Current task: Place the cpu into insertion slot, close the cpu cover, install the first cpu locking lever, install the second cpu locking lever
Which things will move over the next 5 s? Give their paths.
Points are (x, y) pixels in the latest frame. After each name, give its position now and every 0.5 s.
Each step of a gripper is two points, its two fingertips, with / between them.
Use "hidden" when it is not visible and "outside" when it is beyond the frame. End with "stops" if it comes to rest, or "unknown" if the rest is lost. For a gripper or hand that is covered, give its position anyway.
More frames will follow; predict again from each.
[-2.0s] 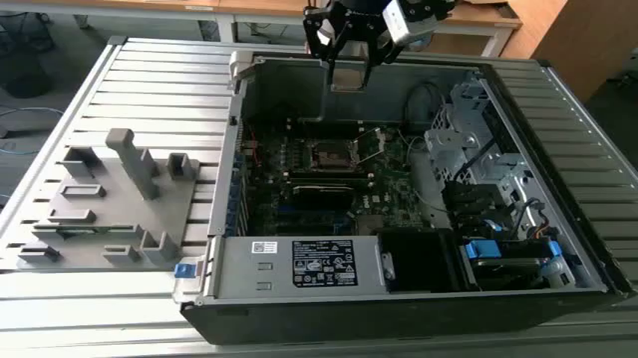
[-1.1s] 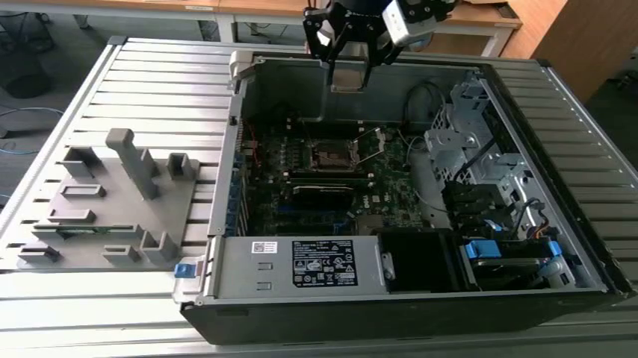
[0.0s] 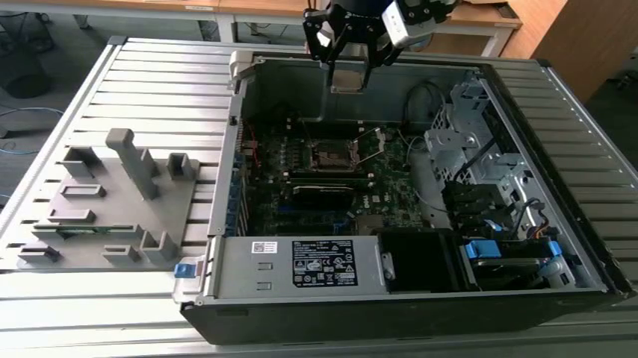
silver CPU chip: (347, 82) (346, 83) (346, 84) (346, 86) (345, 87) (345, 89) (345, 90) stops
gripper: (361, 85)/(332, 84) (360, 87)/(331, 86) (360, 88)/(331, 87) (360, 89)/(331, 88) (360, 90)/(331, 89) (360, 92)/(331, 91) (359, 93)/(331, 92) (359, 94)/(331, 94) stops

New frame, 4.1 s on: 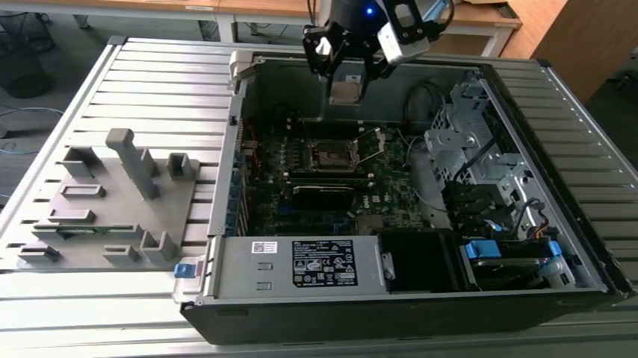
silver CPU chip: (345, 92) (345, 94) (344, 95) (344, 97) (344, 98) (343, 100) (343, 103) (343, 105) (342, 106) stops
gripper: (359, 96)/(331, 95) (358, 98)/(330, 98) (358, 99)/(330, 98) (358, 101)/(330, 101) (358, 102)/(330, 102) (358, 103)/(330, 103) (357, 106)/(330, 106) (357, 107)/(329, 107) (356, 110)/(329, 109) (356, 113)/(329, 112) (355, 115)/(328, 115)

